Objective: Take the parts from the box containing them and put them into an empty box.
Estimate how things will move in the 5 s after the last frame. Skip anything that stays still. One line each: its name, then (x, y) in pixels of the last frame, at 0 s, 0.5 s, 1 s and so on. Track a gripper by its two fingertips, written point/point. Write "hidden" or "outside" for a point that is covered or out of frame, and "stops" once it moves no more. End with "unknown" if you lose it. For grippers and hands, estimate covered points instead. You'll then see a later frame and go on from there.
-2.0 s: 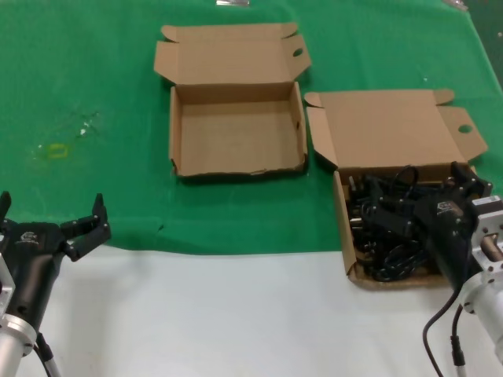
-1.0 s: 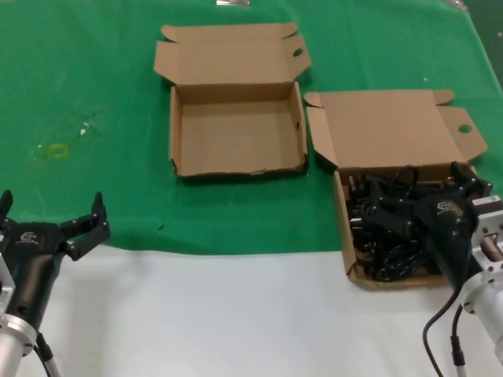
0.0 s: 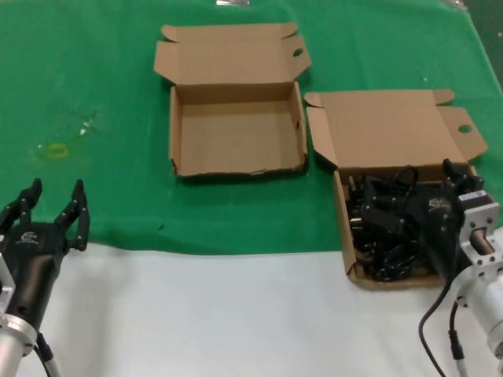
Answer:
bundled black power cord: (406, 205) (406, 205) (406, 205) (406, 205) (406, 205) (406, 205) (406, 205) (406, 205) (406, 205) (405, 210) (406, 190)
robot's left gripper: (31, 190)/(75, 189) (44, 187)/(64, 187) (51, 186)/(57, 186) stops
robot's right gripper: (371, 184)/(446, 165) (373, 174)/(447, 145) (381, 181)/(437, 124) (398, 189)/(420, 113) (414, 223)/(398, 145) (438, 250)/(407, 176) (444, 241)/(417, 172) (442, 245)/(418, 186) (430, 237)/(415, 198) (420, 221)/(414, 205) (422, 197)/(419, 186)

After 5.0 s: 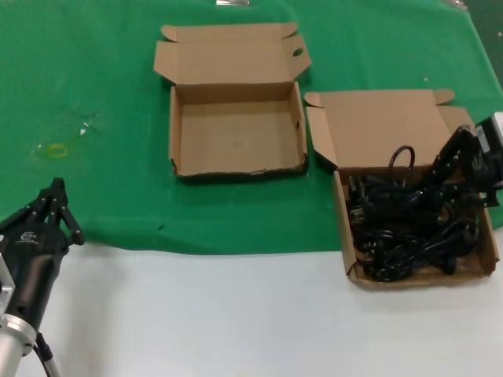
bundled black power cord: (406, 190) (372, 159) (310, 137) (260, 127) (237, 115) (245, 117) (244, 111) (247, 118) (249, 127) stops
robot's right gripper: (422, 197)/(419, 186) (381, 168)/(379, 157) (319, 148)/(318, 137) (266, 138)/(265, 127) (242, 128)/(241, 117) (247, 129)/(247, 119) (246, 123)/(246, 113) (246, 128)/(247, 115) (246, 129)/(247, 106) (248, 130)/(254, 86) (258, 136)/(268, 69)

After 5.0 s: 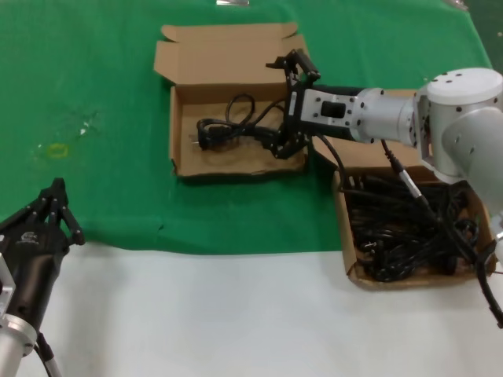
robot's left gripper: (51, 186)/(57, 186) (49, 186)/(59, 186) (36, 188)/(71, 188) (20, 193)/(83, 192) (6, 199)/(93, 196) stops
robot's right gripper: (258, 136)/(268, 69) (257, 144)/(271, 74) (254, 162)/(283, 99) (268, 174)/(312, 121) (299, 181)/(356, 140) (343, 184)/(413, 157) (380, 183)/(457, 167) stops

